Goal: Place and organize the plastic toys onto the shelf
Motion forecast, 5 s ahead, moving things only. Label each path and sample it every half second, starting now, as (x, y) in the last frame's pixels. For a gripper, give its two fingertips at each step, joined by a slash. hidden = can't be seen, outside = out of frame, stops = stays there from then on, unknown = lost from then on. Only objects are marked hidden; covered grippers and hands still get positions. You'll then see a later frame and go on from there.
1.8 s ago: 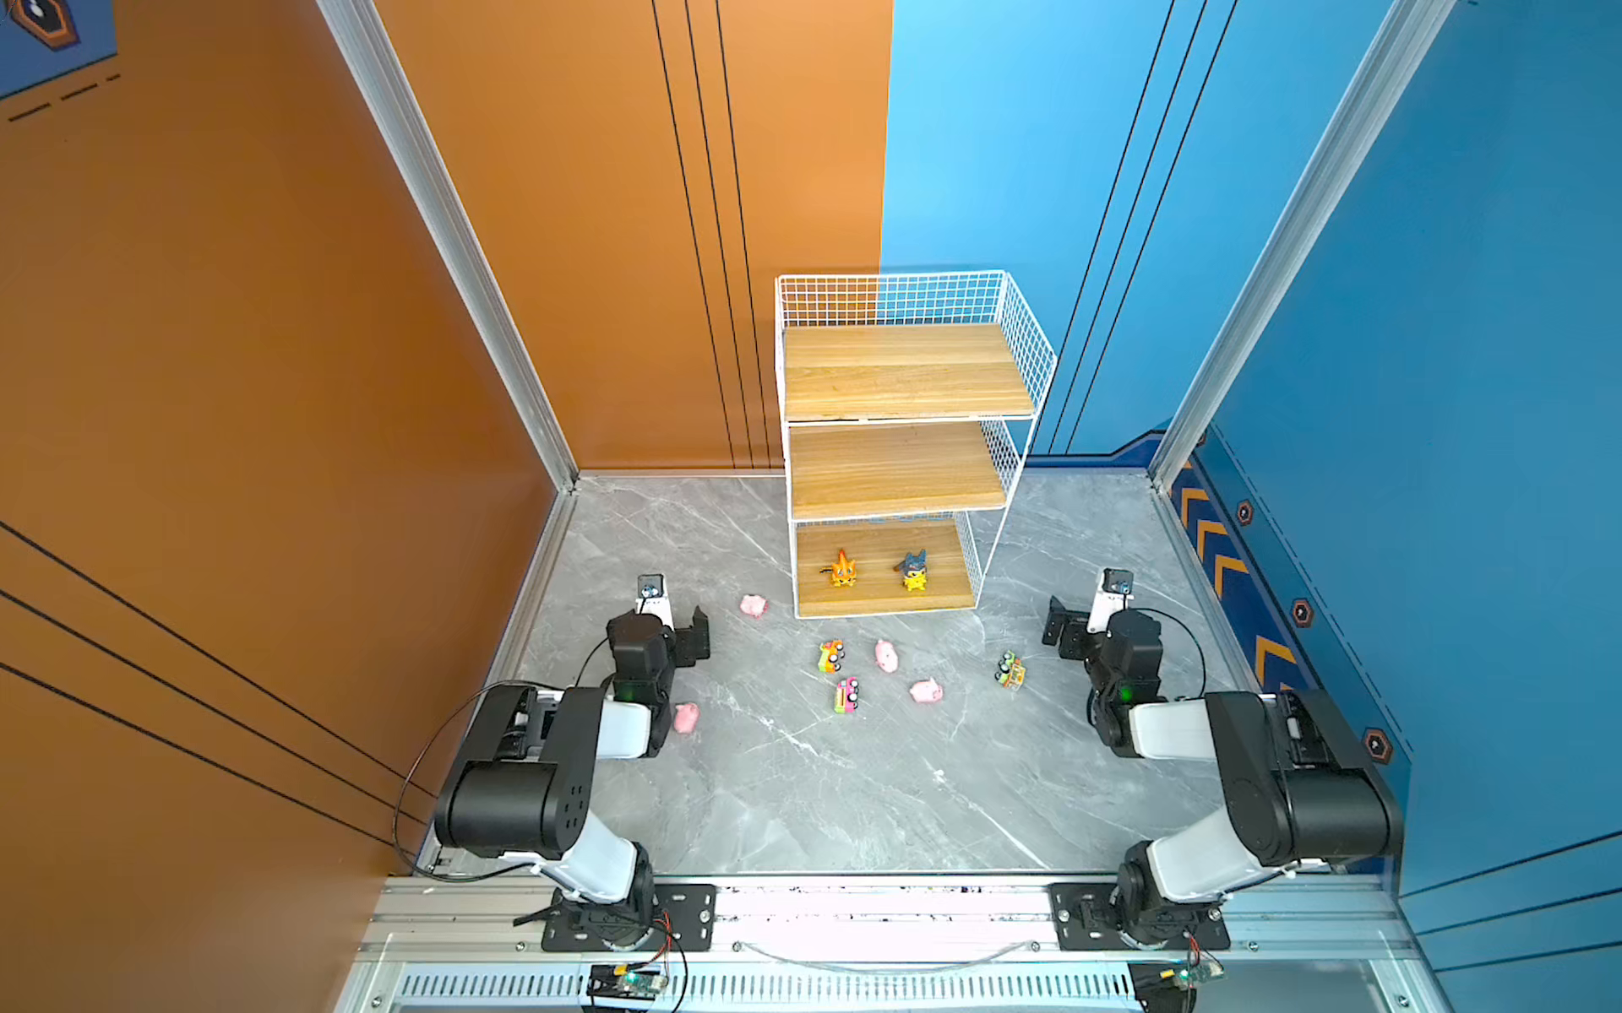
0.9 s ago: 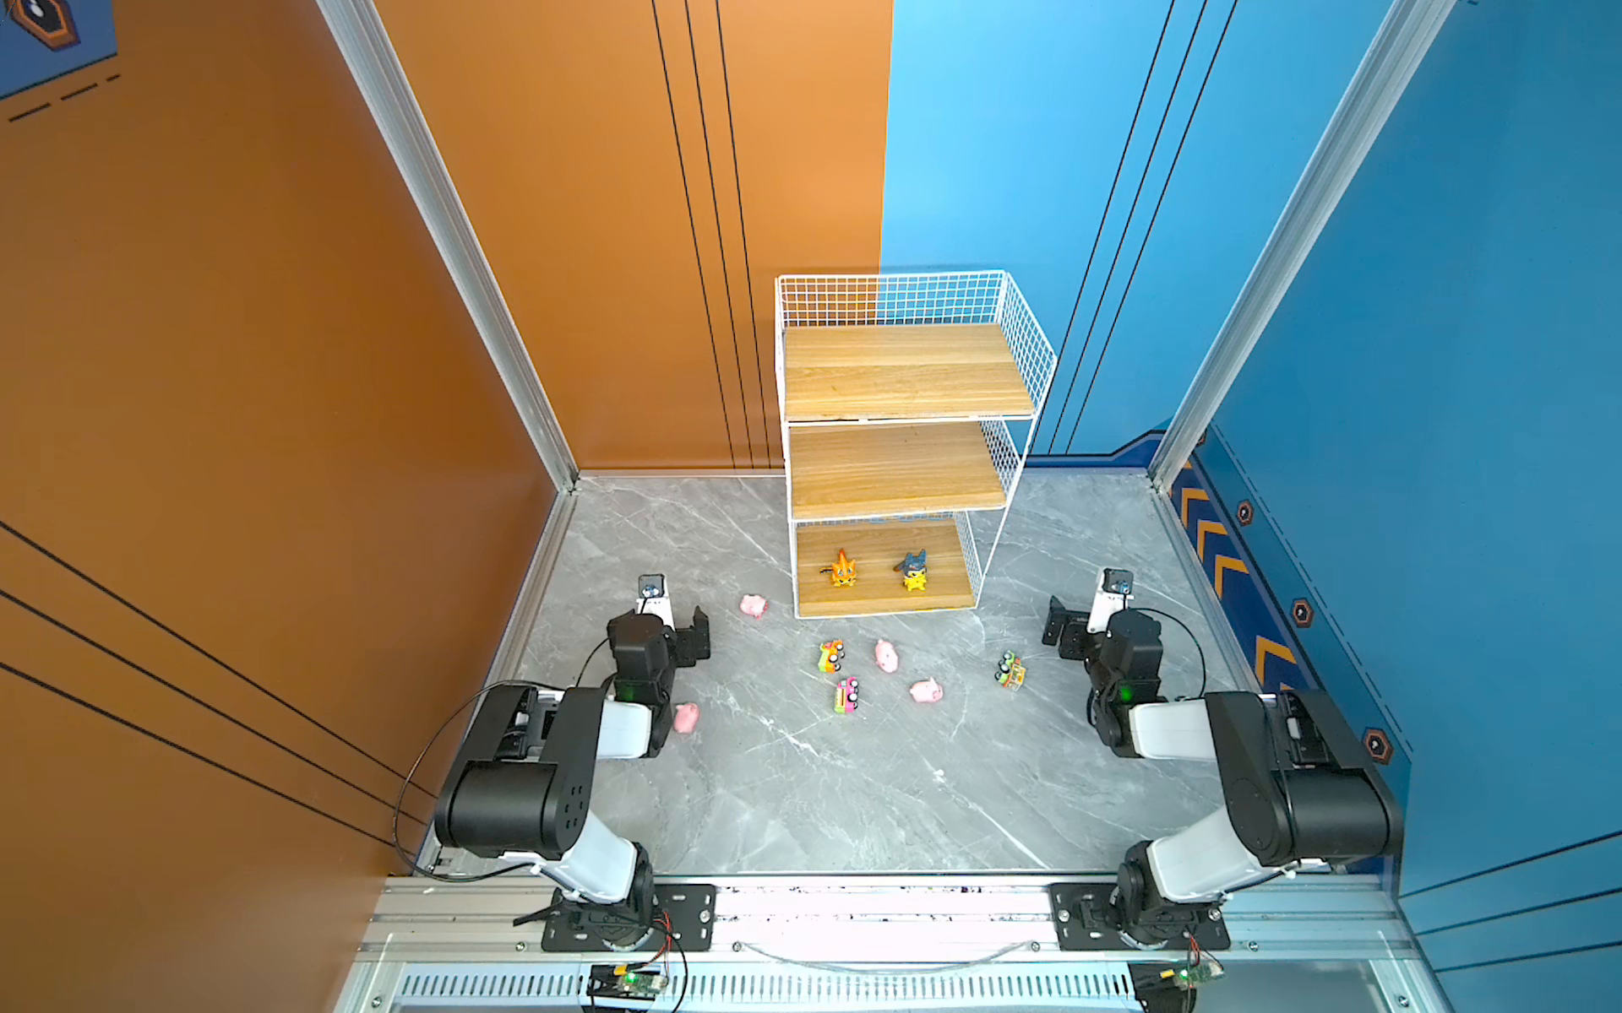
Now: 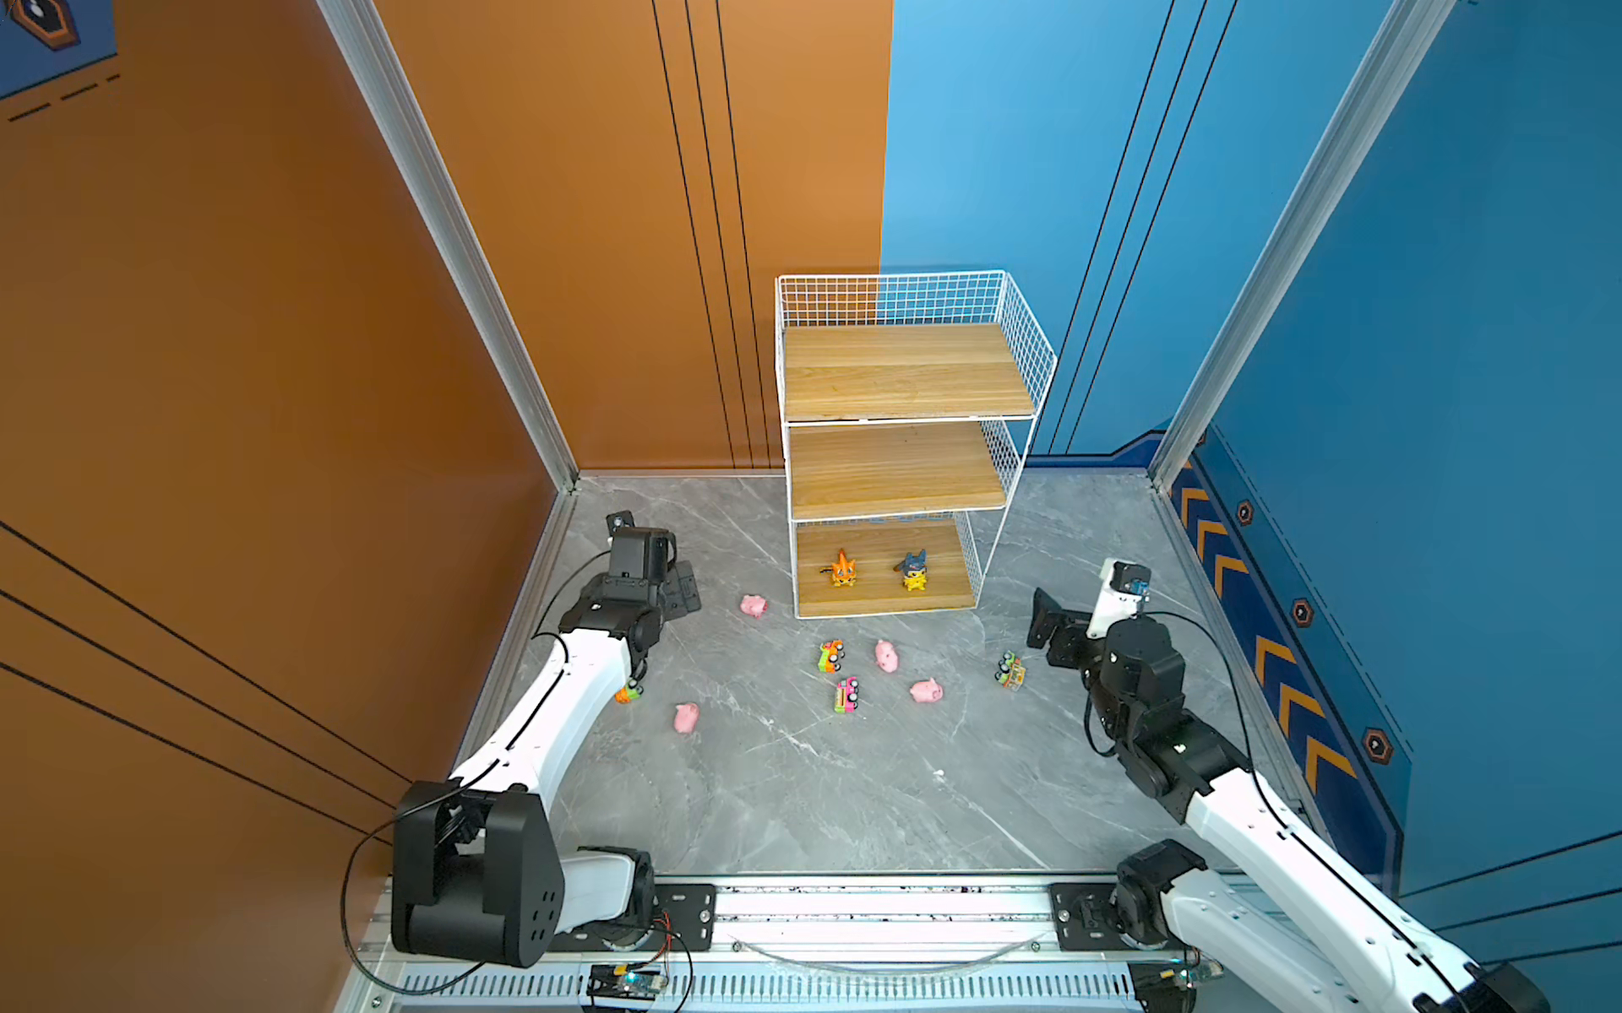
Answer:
left gripper: (636, 562)/(687, 562) (671, 611)/(714, 616) (696, 637)/(735, 643) (704, 629)/(745, 634) (707, 626)/(748, 631) (707, 626)/(748, 631) (711, 628)/(751, 633) (722, 635)/(761, 642) (731, 630)/(774, 639) (730, 609)/(775, 616) (730, 600)/(775, 605)
right gripper: (1037, 590)/(1092, 600) (964, 657)/(1004, 646) (915, 696)/(945, 674) (908, 700)/(939, 676) (909, 702)/(940, 676) (908, 689)/(938, 668) (903, 681)/(935, 660) (903, 681)/(936, 661) (910, 688)/(941, 670) stops

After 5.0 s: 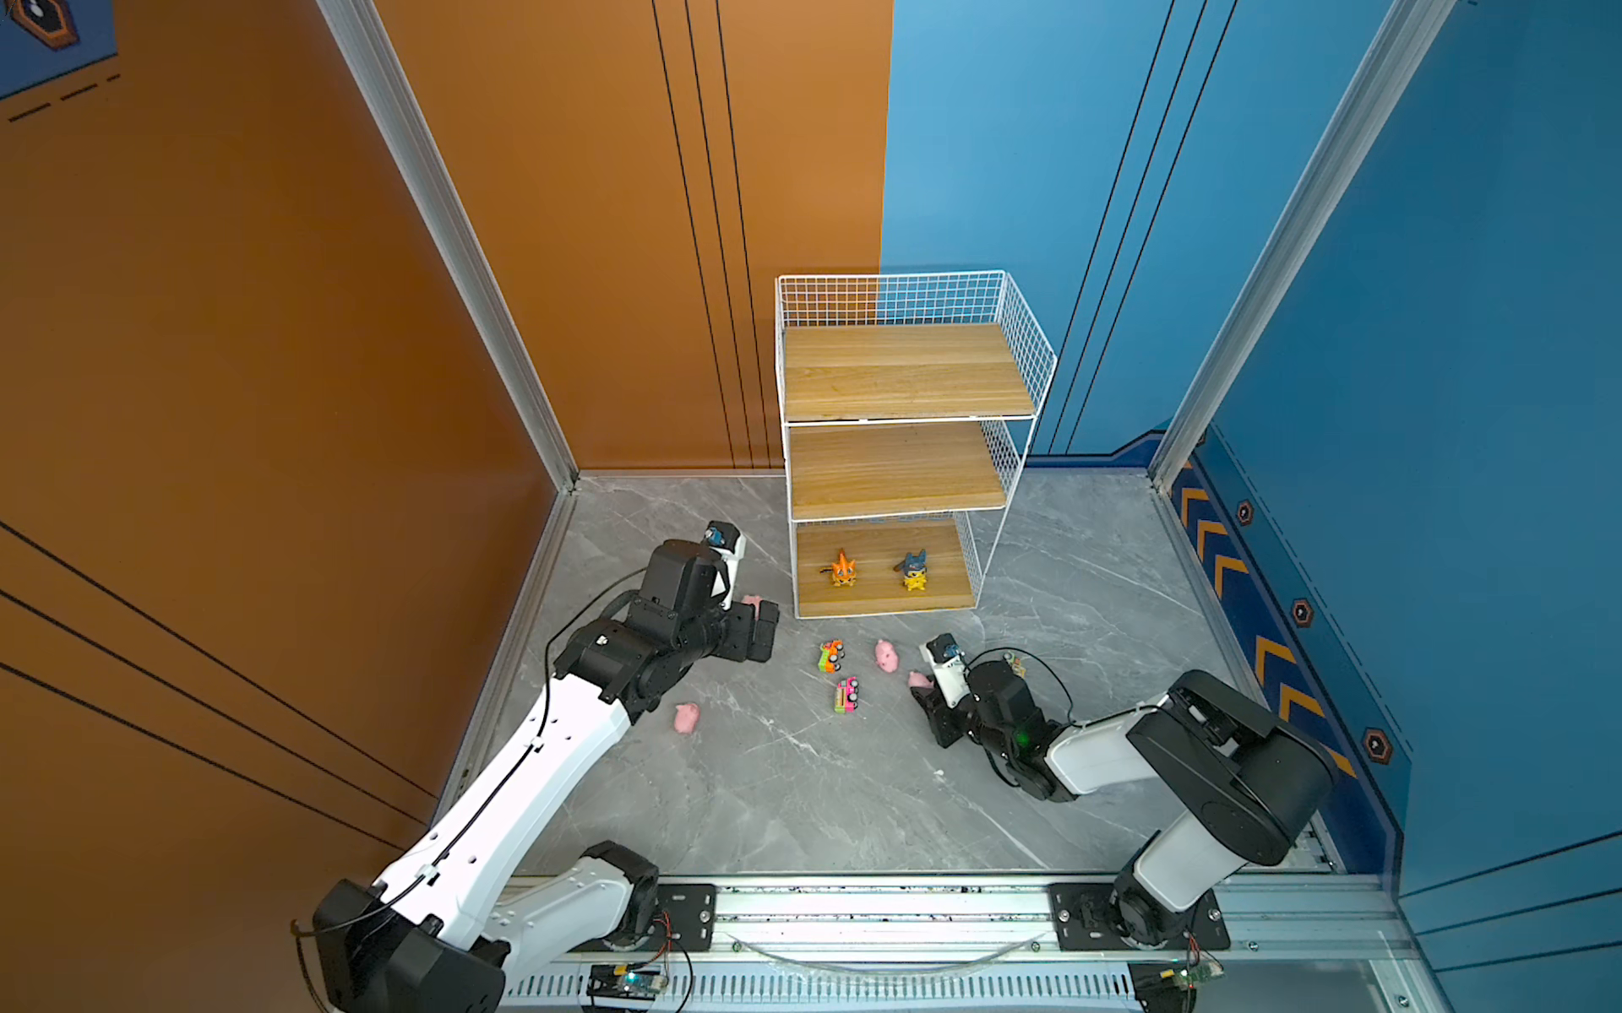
pink toy pig: (922, 681) (884, 610) (846, 539) (829, 508) (817, 493) (811, 489) hidden hidden hidden hidden hidden
right gripper: (912, 689)/(933, 674) (874, 617)/(896, 606) (836, 546)/(859, 538) (819, 519)/(841, 510) (806, 506)/(830, 496) (797, 501)/(823, 492) (793, 500)/(822, 493) (799, 498)/(829, 494) (829, 523)/(859, 520) (878, 610)/(908, 606) (872, 658)/(900, 648)

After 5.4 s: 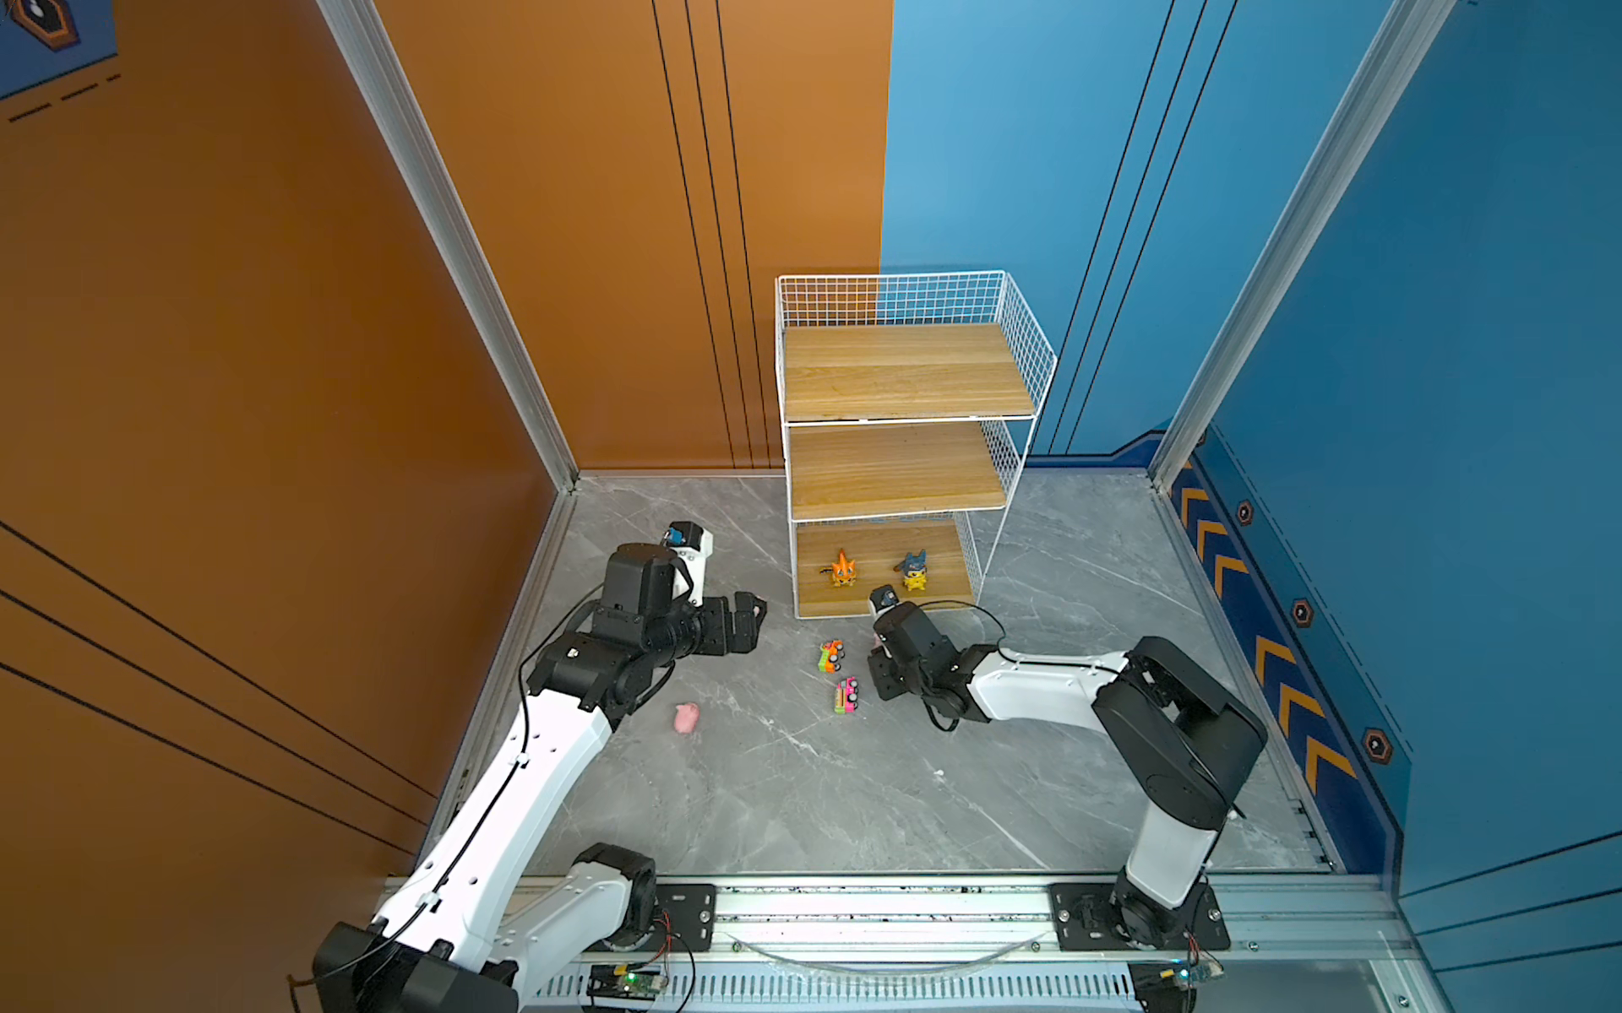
pink toy pig: hidden (900, 702) (900, 712) (907, 713) (912, 711) (912, 713) (916, 716) (922, 721) (925, 724) hidden hidden
right gripper: (872, 658)/(900, 648) (887, 687)/(913, 674) (895, 710)/(921, 695) (916, 707)/(944, 691) (922, 694)/(950, 682) (914, 696)/(942, 686) (916, 708)/(944, 697) (925, 719)/(952, 706) (935, 727)/(964, 715) (903, 725)/(937, 724) (880, 721)/(916, 724)

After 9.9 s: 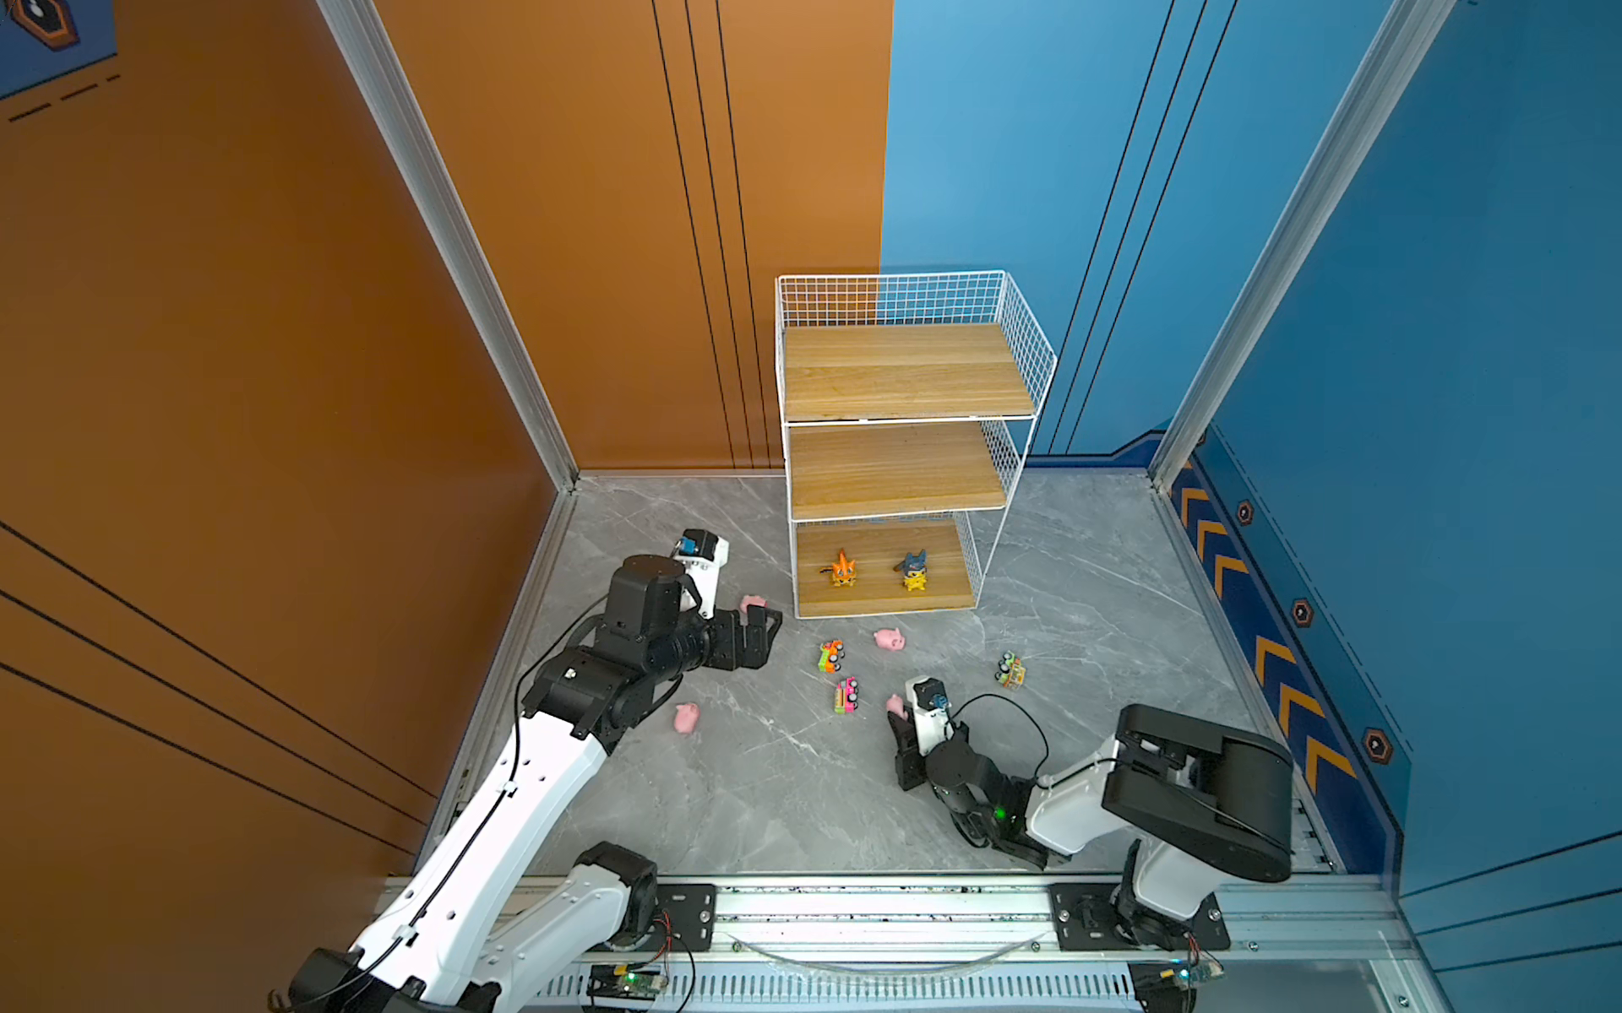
pink toy pig: (897, 704) (844, 608) (815, 531) (811, 507) (812, 502) stops
left gripper: (735, 608)/(781, 613) (717, 603)/(763, 603) (707, 600)/(752, 598) stops
right gripper: (890, 714)/(907, 702) (836, 615)/(857, 605) (807, 539)/(827, 529) (803, 517)/(824, 504) (804, 513)/(824, 500) (805, 496)/(826, 483) (803, 494)/(824, 481) (800, 494)/(824, 482) (796, 494)/(824, 483) (807, 493)/(841, 485) (829, 512)/(870, 507)

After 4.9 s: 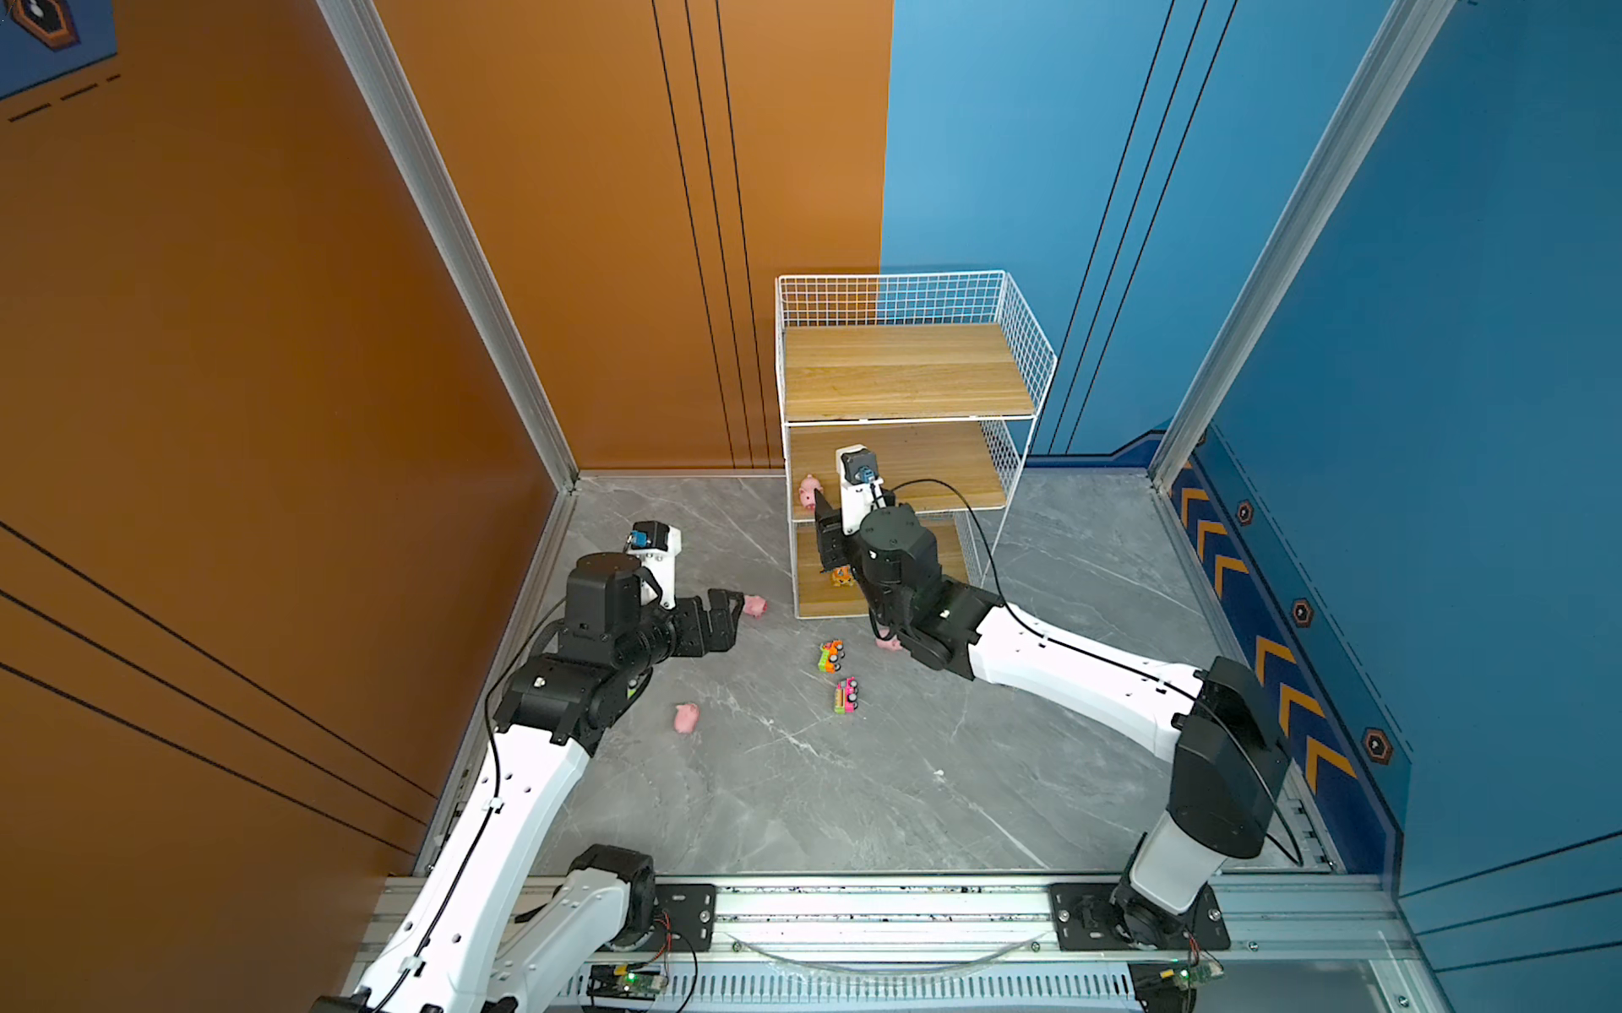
right gripper: (819, 491)/(859, 486) (869, 598)/(912, 590) (892, 661)/(925, 646) (886, 657)/(917, 640) (880, 653)/(908, 634) (874, 648)/(900, 628) (876, 648)/(902, 628) (877, 651)/(900, 631) (876, 666)/(900, 647) (880, 691)/(907, 677) (882, 704)/(910, 691)

